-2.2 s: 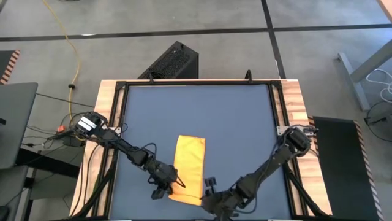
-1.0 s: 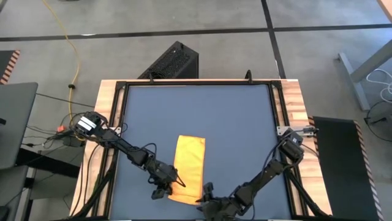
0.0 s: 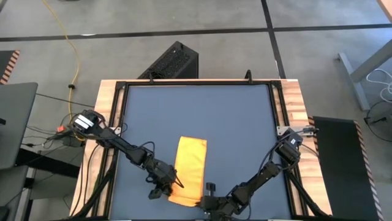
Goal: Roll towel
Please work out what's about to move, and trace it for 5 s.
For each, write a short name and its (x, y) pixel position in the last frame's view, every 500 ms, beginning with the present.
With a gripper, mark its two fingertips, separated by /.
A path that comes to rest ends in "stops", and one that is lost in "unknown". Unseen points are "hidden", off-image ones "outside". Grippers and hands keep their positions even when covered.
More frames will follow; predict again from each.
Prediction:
yellow towel: (189, 171) (192, 176) (193, 177) (193, 176) (194, 176) (194, 176) (194, 176) (194, 176) stops
robot's left gripper: (172, 194)/(171, 196) (171, 194)/(169, 197) (170, 194)/(169, 197) (173, 200)/(171, 203) (178, 202)/(176, 206) (181, 198)/(178, 205) (180, 200)/(178, 206) (177, 206)/(177, 206) (178, 204)/(178, 204) (175, 203)/(175, 203) (174, 201)/(174, 201)
robot's right gripper: (197, 207)/(197, 207) (198, 213)/(198, 213) (199, 211)/(199, 211) (202, 208)/(202, 207) (202, 207)/(202, 207) (202, 208)/(202, 207) (202, 207)/(202, 207) (203, 208)/(203, 208) (206, 210)/(206, 210) (204, 208)/(205, 207) (205, 211)/(205, 206)

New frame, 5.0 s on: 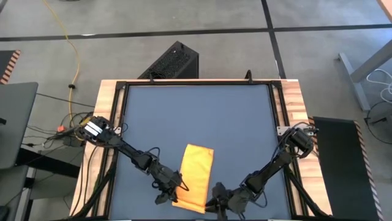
robot's left gripper: (174, 201)/(174, 201) (174, 201)/(174, 201) (173, 200)/(173, 200) (173, 200)/(173, 200) (174, 198)/(173, 200) (176, 193)/(174, 197) (168, 197)/(166, 199) (176, 203)/(174, 203) (173, 204)/(171, 203) (175, 209)/(173, 207) (176, 201)/(175, 200)
robot's right gripper: (205, 211)/(205, 206) (205, 215)/(203, 209) (205, 216)/(202, 211) (201, 212)/(199, 207) (200, 207)/(200, 207) (200, 209)/(200, 209) (200, 213)/(200, 212) (199, 212)/(199, 211) (198, 211)/(198, 210) stops

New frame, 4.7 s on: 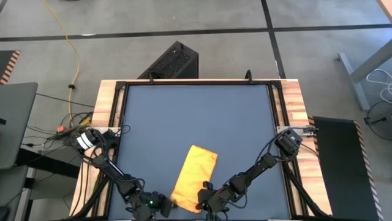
yellow towel: (195, 179) (195, 179) (195, 179) (195, 179) (194, 180) (190, 183) (186, 186) (183, 186) (180, 184) stops
robot's left gripper: (178, 206)/(177, 205) (173, 201)/(172, 200) (175, 199)/(173, 198) (174, 200)/(172, 198) (176, 204)/(176, 204) (173, 211)/(173, 211) (170, 216)/(170, 216) (167, 206)/(167, 206) (163, 202)/(163, 202) (162, 202)/(162, 202) (158, 207)/(158, 207)
robot's right gripper: (196, 207)/(196, 207) (196, 208)/(196, 208) (196, 208)/(196, 208) (196, 208)/(196, 208) (197, 210)/(197, 210) (198, 214)/(198, 212) (199, 216)/(198, 212) (198, 216)/(196, 212) (192, 212)/(190, 208) (191, 206)/(189, 203) (188, 198)/(188, 193)

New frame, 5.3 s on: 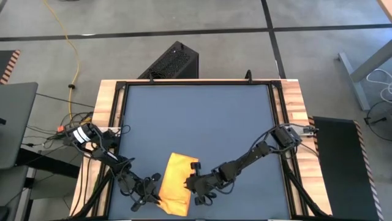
yellow towel: (178, 184) (176, 185) (178, 183) (179, 178) (181, 173) (183, 168) (183, 168) (183, 168) (183, 170) (183, 172) (181, 174)
robot's left gripper: (162, 203)/(161, 204) (158, 207)/(155, 211) (159, 191)/(156, 195) (164, 183)/(162, 188) (170, 182)/(168, 187) (172, 181)/(170, 186) (172, 178)/(168, 188) (171, 182)/(169, 191) (167, 190)/(166, 192) (166, 197)/(166, 197) (167, 196)/(164, 201)
robot's right gripper: (184, 188)/(184, 183) (185, 176)/(186, 172) (189, 170)/(190, 167) (195, 158)/(197, 155) stops

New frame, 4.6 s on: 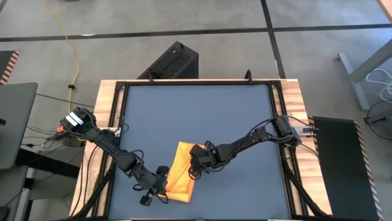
yellow towel: (183, 172) (181, 174) (181, 174) (181, 174) (182, 174) (182, 174) (181, 174) (182, 173) (184, 165) (186, 158) (186, 158)
robot's left gripper: (166, 197)/(166, 197) (168, 196)/(164, 202) (165, 199)/(161, 206) (165, 203)/(162, 209) (166, 203)/(163, 209) (166, 203)/(163, 208) (176, 172)/(174, 178) (180, 151)/(180, 156) (175, 145)/(176, 150) (173, 136)/(174, 141) (171, 156)/(170, 161)
robot's right gripper: (196, 156)/(197, 153) (195, 156)/(197, 153) (195, 156)/(197, 153) (194, 155)/(196, 152) (193, 154)/(194, 151) (194, 165)/(195, 161) (191, 177)/(192, 173) (190, 170)/(191, 167) (192, 158)/(192, 155) (189, 143)/(189, 140) (201, 182)/(200, 178)

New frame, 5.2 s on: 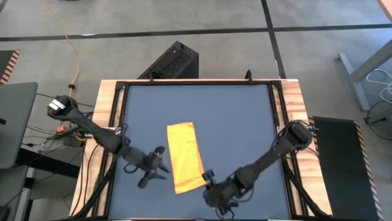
robot's left gripper: (170, 172)/(168, 178) (174, 191)/(170, 197) (180, 193)/(175, 201) (180, 185)/(176, 193) (180, 188)/(177, 195) (178, 189)/(177, 192) (177, 191)/(177, 191) stops
robot's right gripper: (204, 195)/(202, 191) (205, 190)/(203, 187) (204, 186)/(202, 183) (204, 183)/(202, 179) (203, 184)/(202, 180) (204, 185)/(202, 181) (207, 193)/(205, 190) (205, 191)/(203, 187) (201, 186)/(200, 182) (203, 188)/(201, 184) (202, 187)/(199, 180)

